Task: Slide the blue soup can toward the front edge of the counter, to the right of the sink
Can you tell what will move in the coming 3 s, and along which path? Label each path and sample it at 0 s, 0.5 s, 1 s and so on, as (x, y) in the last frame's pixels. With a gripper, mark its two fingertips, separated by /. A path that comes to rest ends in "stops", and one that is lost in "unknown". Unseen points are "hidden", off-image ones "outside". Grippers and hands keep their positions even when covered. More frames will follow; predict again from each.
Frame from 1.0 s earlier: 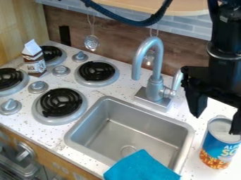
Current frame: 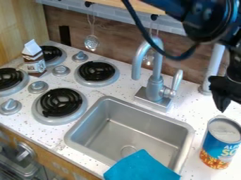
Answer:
blue soup can: (220, 143) (220, 143) (219, 144) (219, 144) (210, 153) (208, 163) (206, 169)
black robot gripper: (222, 112)/(240, 127) (219, 113)/(240, 127) (215, 114)/(239, 127) (212, 114)/(237, 127) (203, 127)/(231, 140) (204, 137)/(234, 153) (203, 143)/(233, 160)

